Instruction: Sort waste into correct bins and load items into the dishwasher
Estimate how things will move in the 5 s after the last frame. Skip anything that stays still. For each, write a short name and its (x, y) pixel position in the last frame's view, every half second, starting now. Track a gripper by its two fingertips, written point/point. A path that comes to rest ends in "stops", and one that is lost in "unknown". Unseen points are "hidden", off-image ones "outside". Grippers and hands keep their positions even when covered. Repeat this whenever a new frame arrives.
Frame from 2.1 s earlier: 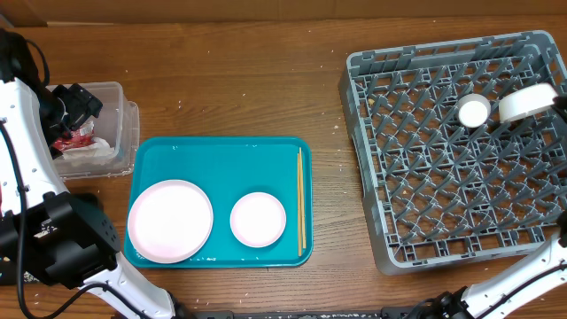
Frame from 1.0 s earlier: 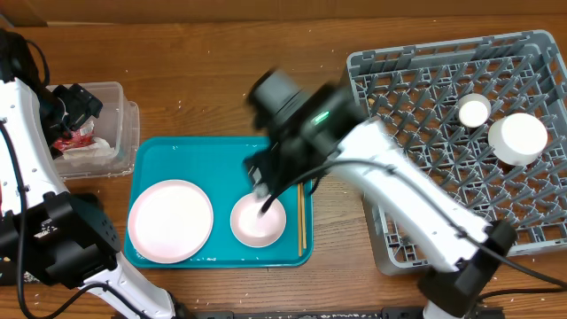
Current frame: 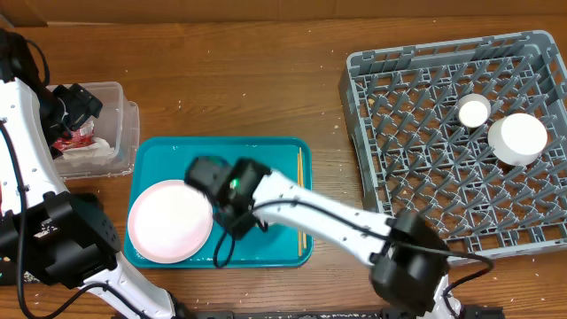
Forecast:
small pink bowl: hidden hidden (414, 82) (433, 90) (416, 93) (414, 95) (409, 79) (414, 76) (424, 80) (432, 89) (432, 97)
robot's right gripper: (245, 220)/(245, 220) (397, 67)/(397, 67) (404, 65)/(404, 66) (439, 59)/(441, 70) (427, 80)/(434, 87) (379, 97)/(400, 97) (386, 71)/(386, 72) (415, 63)/(415, 63) (429, 63)/(429, 66) (479, 47)/(485, 67) (447, 25)/(474, 45)

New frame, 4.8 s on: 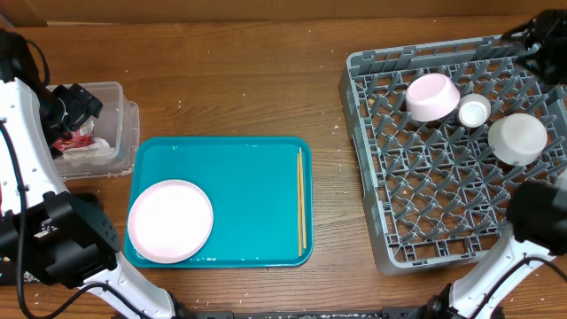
wooden chopstick: (302, 198) (302, 198) (302, 198) (302, 198) (299, 200) (297, 195) (295, 173) (384, 90) (372, 123) hidden hidden
robot's right gripper: (502, 33)/(517, 54) (306, 112)/(347, 111) (290, 196)/(314, 191) (296, 202)/(308, 200) (298, 203)/(302, 203) (303, 208)/(304, 207) (299, 176)/(299, 176) (383, 98)/(383, 98) (371, 101)/(390, 100) (333, 123)/(358, 126) (286, 183)/(309, 184)

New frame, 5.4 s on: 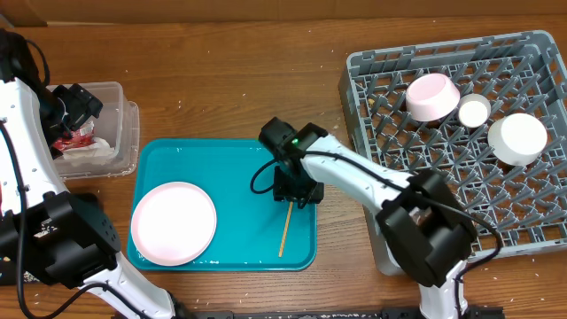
wooden chopstick: (291, 206) (294, 209) (325, 108) (392, 98) hidden hidden hidden hidden hidden hidden hidden
pink plate: (174, 223) (174, 223) (174, 223) (174, 223) (174, 223) (174, 223) (174, 223) (174, 223) (185, 206) (277, 113) (380, 57)
robot's right gripper: (285, 199)/(305, 200) (297, 203)/(297, 203) (331, 98)/(332, 98) (392, 88)/(392, 88) (379, 113)/(395, 113) (282, 120)/(311, 113) (195, 205)/(221, 188) (198, 209)/(215, 199) (220, 204)/(220, 204) (325, 70)/(325, 70) (443, 53)/(443, 53)

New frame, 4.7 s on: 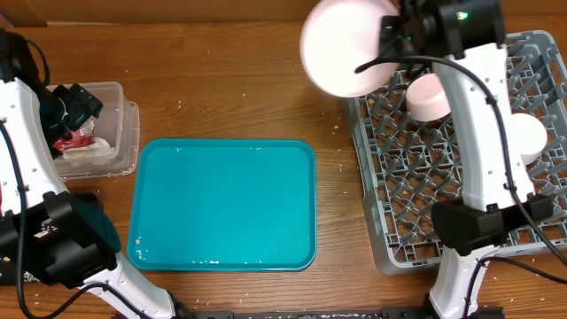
pink plate: (351, 45) (399, 66) (385, 85) (382, 87) stops
robot's right gripper: (405, 47)/(405, 47) (443, 65)/(443, 65) (415, 76)/(420, 75) (366, 84)/(420, 89) (368, 95)/(426, 102) (386, 86)/(444, 92) (382, 93)/(430, 89) (394, 161)/(437, 150) (420, 171)/(465, 165) (427, 169)/(471, 170) (417, 175)/(459, 178)

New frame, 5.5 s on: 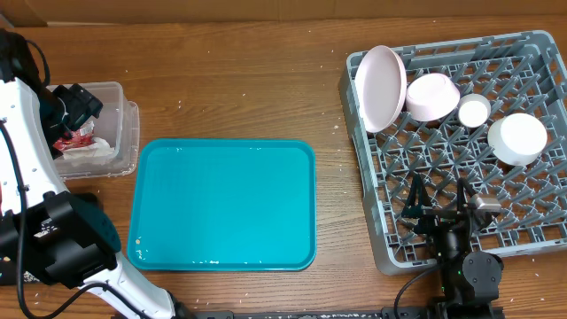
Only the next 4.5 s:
robot's left gripper: (63, 153)/(96, 117) (63, 153)/(96, 117) (47, 141)/(95, 104) (91, 196)/(136, 168) (115, 195)/(159, 177) (134, 195)/(177, 181) stops

